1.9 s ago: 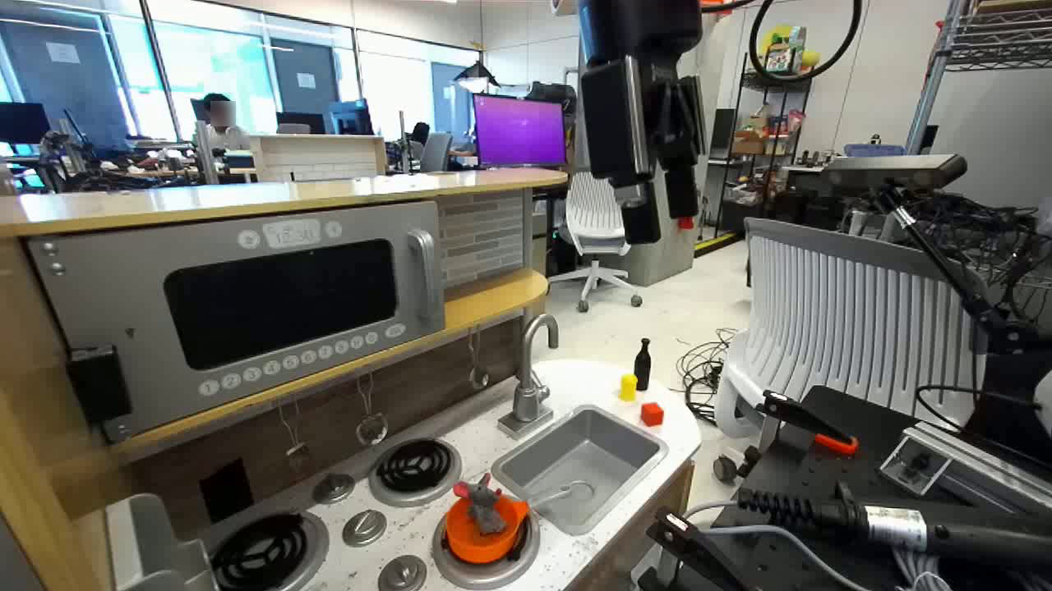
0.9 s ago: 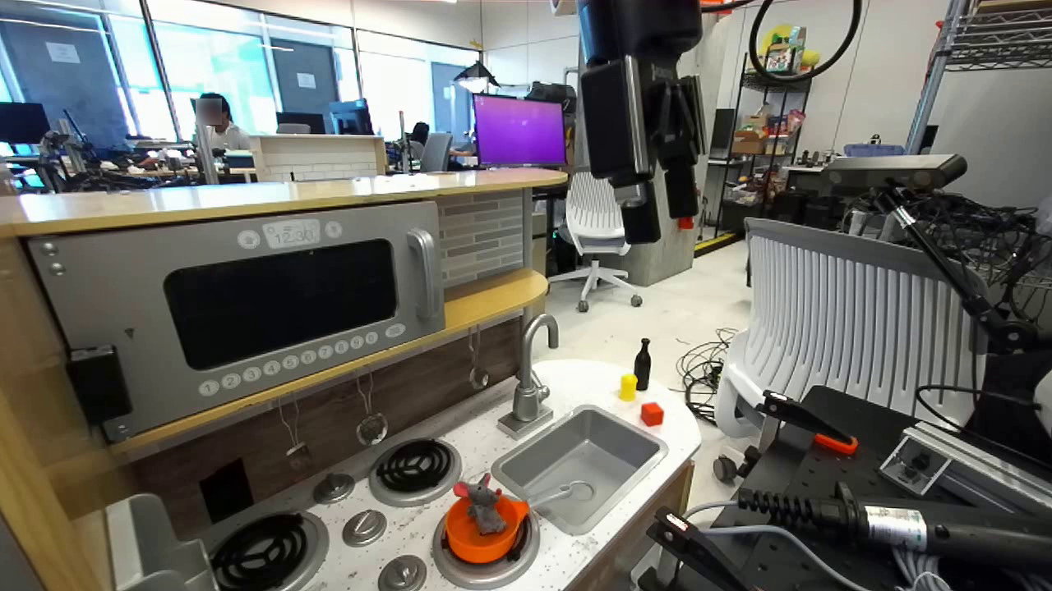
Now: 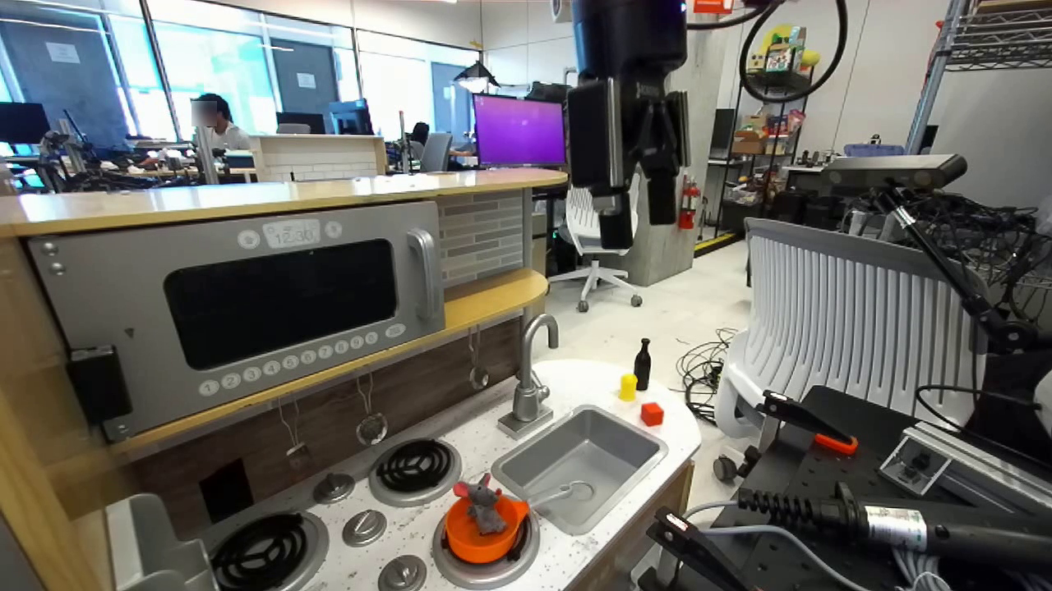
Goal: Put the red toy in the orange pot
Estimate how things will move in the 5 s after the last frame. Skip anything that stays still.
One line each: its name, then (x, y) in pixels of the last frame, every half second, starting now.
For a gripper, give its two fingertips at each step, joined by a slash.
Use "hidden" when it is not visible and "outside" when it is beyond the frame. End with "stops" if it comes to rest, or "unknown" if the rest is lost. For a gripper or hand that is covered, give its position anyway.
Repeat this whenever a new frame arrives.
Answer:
gripper: (661, 224)/(619, 248) (647, 321)/(606, 349) (652, 385)/(611, 411) (661, 397)/(619, 420) (681, 412)/(638, 432) (682, 408)/(640, 427) (678, 406)/(636, 424) (677, 406)/(636, 425) (681, 402)/(640, 420) (676, 405)/(646, 419) (668, 409)/(653, 417)

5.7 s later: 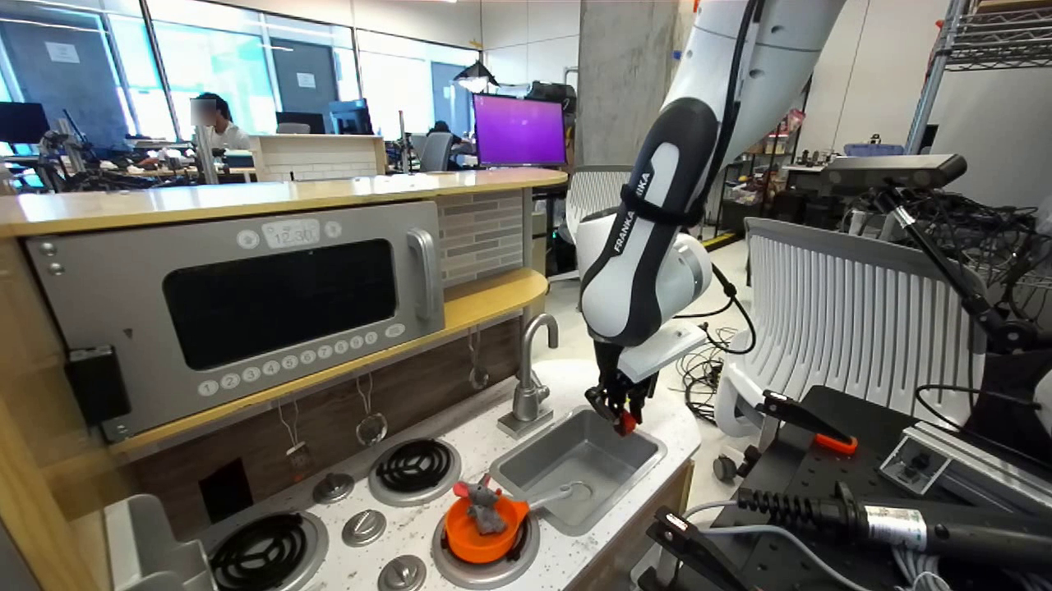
red cube toy: (625, 424) (588, 458) (534, 478) (501, 504) (469, 529) (455, 535) stops
orange pot with grey handle: (487, 529) (487, 529) (487, 529) (486, 529) (482, 531) (468, 534) stops
gripper: (638, 420)/(624, 430) (601, 452)/(586, 466) (545, 474)/(528, 490) (492, 500)/(472, 520) (483, 522)/(463, 542) (463, 518)/(436, 544) (458, 500)/(401, 553) (482, 526)/(423, 584) (551, 476)/(496, 520) (620, 399)/(569, 425) (657, 380)/(610, 405)

